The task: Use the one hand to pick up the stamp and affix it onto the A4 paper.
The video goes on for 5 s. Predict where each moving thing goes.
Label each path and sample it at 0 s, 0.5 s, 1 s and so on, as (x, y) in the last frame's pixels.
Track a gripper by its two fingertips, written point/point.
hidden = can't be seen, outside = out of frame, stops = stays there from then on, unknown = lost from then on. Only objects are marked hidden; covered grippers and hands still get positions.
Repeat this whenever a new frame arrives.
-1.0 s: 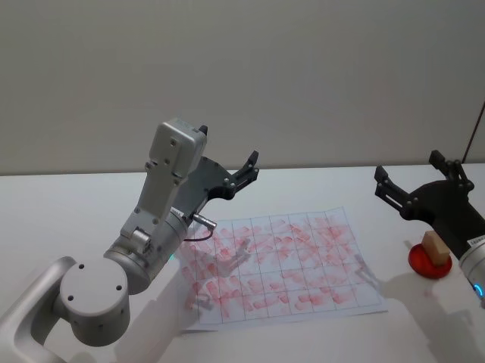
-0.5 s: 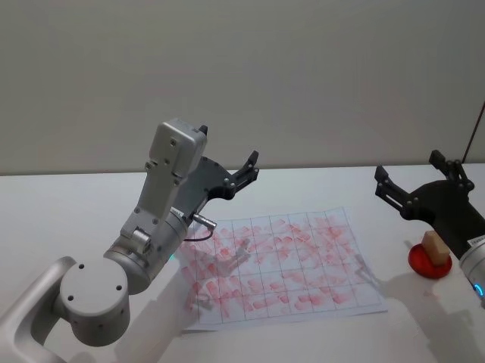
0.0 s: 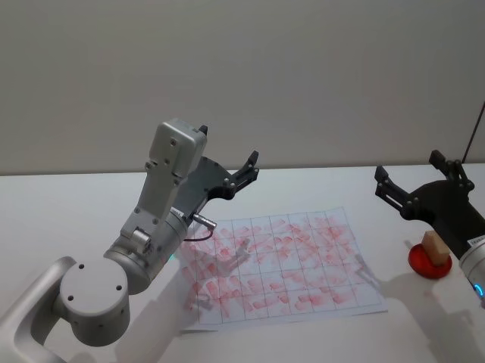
wooden block stamp: (436, 247) (436, 247) (436, 247) (436, 247) (436, 247) (436, 247) (436, 247) (431, 240) (425, 230) (419, 220) (382, 226)
robot's right gripper: (378, 173)/(429, 158) (379, 174)/(430, 158) (389, 181)/(441, 166) (408, 212)/(459, 202) (416, 242)/(466, 234) (416, 254)/(465, 245) (417, 257)/(460, 249) (428, 256)/(449, 252) (434, 256)/(444, 254) (424, 236)/(434, 234) (381, 216)/(391, 212)

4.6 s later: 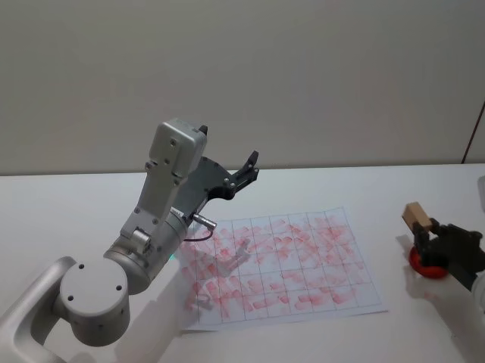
wooden block stamp: (418, 219) (373, 228) (329, 238) (326, 229) (334, 215) (371, 215) (421, 225) (436, 234) (435, 241) (432, 248) (430, 252)
robot's right gripper: (418, 230)/(428, 227) (371, 216)/(380, 212) (327, 242)/(335, 238) (312, 253)/(320, 249) (321, 230)/(329, 225) (371, 222)/(380, 219) (422, 237)/(432, 234) (438, 244)/(448, 241) (430, 254)/(441, 252) (421, 259)/(442, 253) (410, 263)/(451, 252)

